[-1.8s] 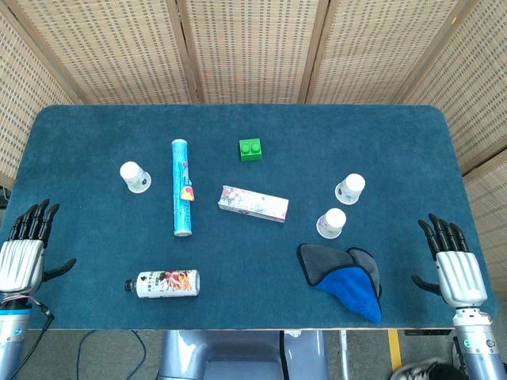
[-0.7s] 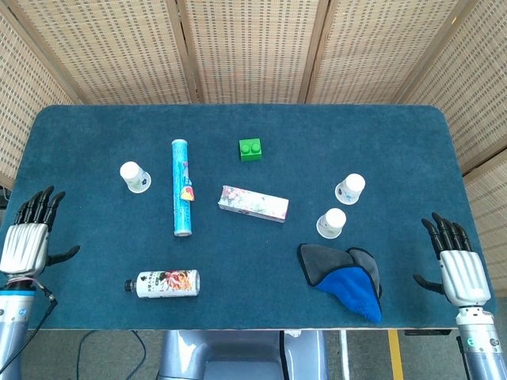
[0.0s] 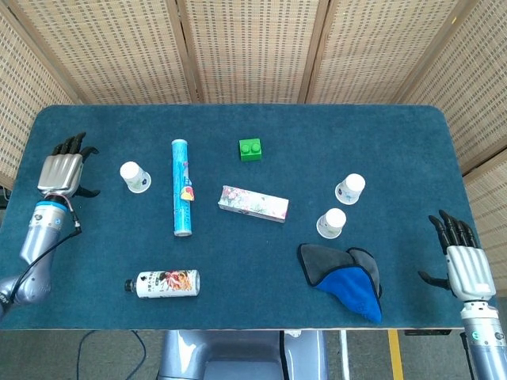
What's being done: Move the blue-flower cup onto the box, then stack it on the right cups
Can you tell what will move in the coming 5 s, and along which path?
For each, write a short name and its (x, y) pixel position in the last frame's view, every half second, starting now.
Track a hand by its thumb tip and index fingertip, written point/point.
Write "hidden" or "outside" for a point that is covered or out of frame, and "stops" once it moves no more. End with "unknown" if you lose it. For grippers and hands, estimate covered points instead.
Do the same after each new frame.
white paper cup with blue flowers: (135, 177) (135, 177) (136, 178) (137, 178) (169, 179) (206, 182) (240, 190) (253, 195) (260, 196) stops
left robot hand: (100, 192)/(98, 152) (122, 191)/(124, 154) (129, 189)/(130, 159) (135, 187)/(135, 162) (164, 188)/(168, 162) (200, 192)/(207, 164) (234, 199)/(244, 171) (248, 204)/(259, 177) (256, 205)/(271, 169) (222, 200)/(234, 154) (133, 217)/(129, 168)
right robot hand: (419, 272)/(429, 216) (421, 270)/(432, 215) (422, 269)/(435, 213) (424, 268)/(437, 212) (424, 268)/(438, 212) (426, 267)/(441, 212) (430, 266)/(447, 210) (434, 264)/(453, 209) (436, 264)/(455, 209) (434, 264)/(453, 209) (427, 262)/(443, 207)

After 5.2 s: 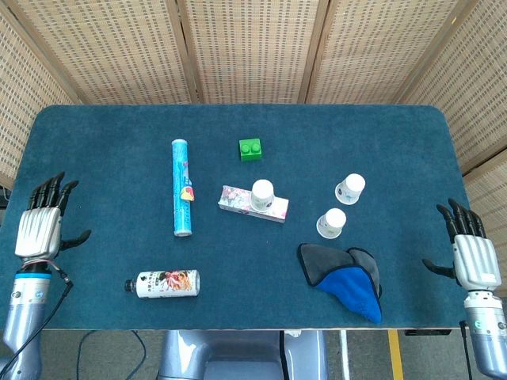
white paper cup with blue flowers: (262, 196) (262, 196) (262, 196) (262, 196) (262, 196) (263, 195) (269, 194) (314, 198) (343, 207) (339, 212) (336, 216)
left robot hand: (90, 231)/(78, 182) (76, 239)/(61, 190) (73, 241)/(59, 192) (73, 238)/(59, 191) (76, 239)/(64, 191) (78, 239)/(66, 192) (78, 238)/(66, 192) (81, 240)/(71, 193) (85, 243)/(76, 196) stops
right robot hand: (422, 260)/(437, 206) (352, 242)/(345, 196) (282, 225)/(268, 181) (267, 209)/(254, 167) (271, 211)/(261, 171) (268, 209)/(257, 172) (272, 206)/(260, 171) (319, 212)/(307, 173) (349, 222)/(339, 182) (344, 226)/(337, 187) (341, 228)/(335, 189)

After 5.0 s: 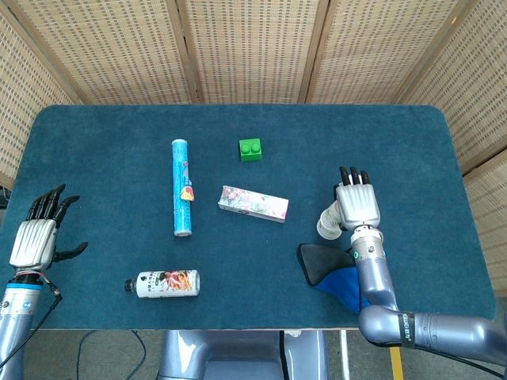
white paper cup with blue print: (349, 189) (349, 189) (349, 189) (349, 189) (349, 189) (349, 189) (349, 190) (347, 184) (350, 190) (351, 208) (344, 212)
right robot hand: (341, 228)/(335, 189) (339, 231)/(334, 191) (344, 215)/(340, 172) (353, 199)/(351, 159) (356, 195)/(357, 159) (354, 198)/(355, 164) (356, 199)/(354, 169) (355, 194)/(353, 165) (361, 203)/(356, 168) (361, 221)/(357, 185) (354, 224)/(350, 188)

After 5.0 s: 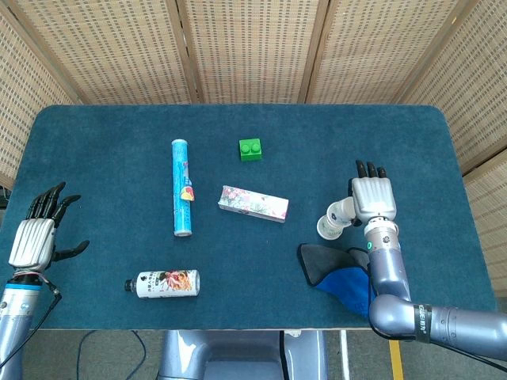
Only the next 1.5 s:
white paper cup with blue print: (344, 212) (338, 217) (334, 221) (333, 223)
robot's right hand: (355, 191) (350, 195) (349, 196) (369, 204)

